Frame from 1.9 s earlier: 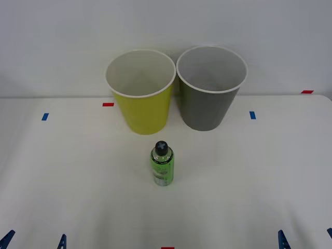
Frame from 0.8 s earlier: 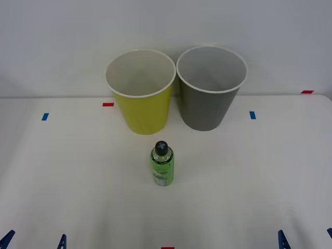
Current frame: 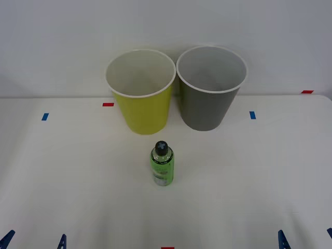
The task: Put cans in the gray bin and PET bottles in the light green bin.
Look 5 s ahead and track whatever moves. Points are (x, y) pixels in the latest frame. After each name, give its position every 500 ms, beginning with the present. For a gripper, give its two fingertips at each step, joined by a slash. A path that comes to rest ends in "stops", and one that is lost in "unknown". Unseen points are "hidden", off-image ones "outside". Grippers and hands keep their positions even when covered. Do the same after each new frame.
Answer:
robot's left gripper: (62, 237)/(15, 233) (62, 237)/(15, 233) (62, 237)/(15, 233) (62, 237)/(15, 233) (62, 237)/(15, 233) (66, 240)/(21, 234) (74, 236)/(32, 221) (89, 225)/(53, 206) (113, 214)/(82, 190) (136, 202)/(109, 176) (157, 191)/(131, 164)

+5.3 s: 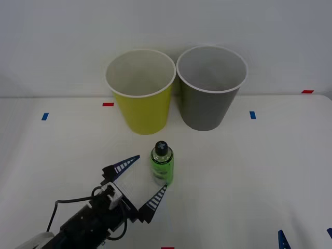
green PET bottle with black cap: (162, 164) (162, 164) (162, 164) (162, 164) (162, 164) (163, 165) (164, 162) (160, 151) (133, 132) (90, 97) (60, 56)
robot's left gripper: (165, 185)/(139, 159) (174, 168)/(149, 144) (182, 168)/(156, 144) (186, 165)/(161, 140) (186, 165)/(162, 141) (177, 157)/(170, 150) (177, 156)/(172, 151) (174, 145)/(169, 139) (146, 127)/(140, 121) (108, 90)/(101, 84) (82, 46)/(72, 40)

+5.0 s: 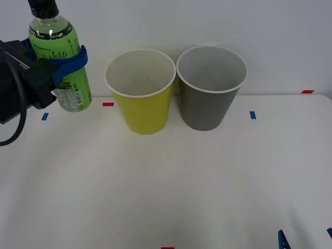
green PET bottle with black cap: (60, 56) (58, 19) (78, 11) (103, 10) (129, 10) (135, 17) (139, 36) (140, 73) (141, 92) (144, 86) (145, 86)
robot's left gripper: (82, 46)/(72, 40) (74, 7)/(66, 4) outside outside outside (152, 10)/(146, 8) (151, 10)/(143, 7) (161, 12)/(126, 1) (161, 12)/(126, 1) (145, 23)/(110, 10) (121, 58)/(85, 43)

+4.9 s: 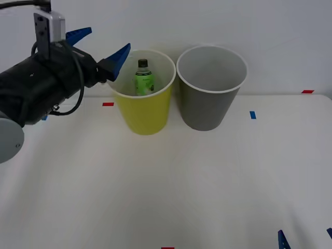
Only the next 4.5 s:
robot's left gripper: (127, 47)/(91, 32) (102, 76)/(65, 63) (89, 91)/(48, 79) (88, 117)/(44, 106) (91, 150)/(50, 143) (89, 179)/(46, 172) (78, 213)/(33, 210) (71, 229)/(23, 228) stops

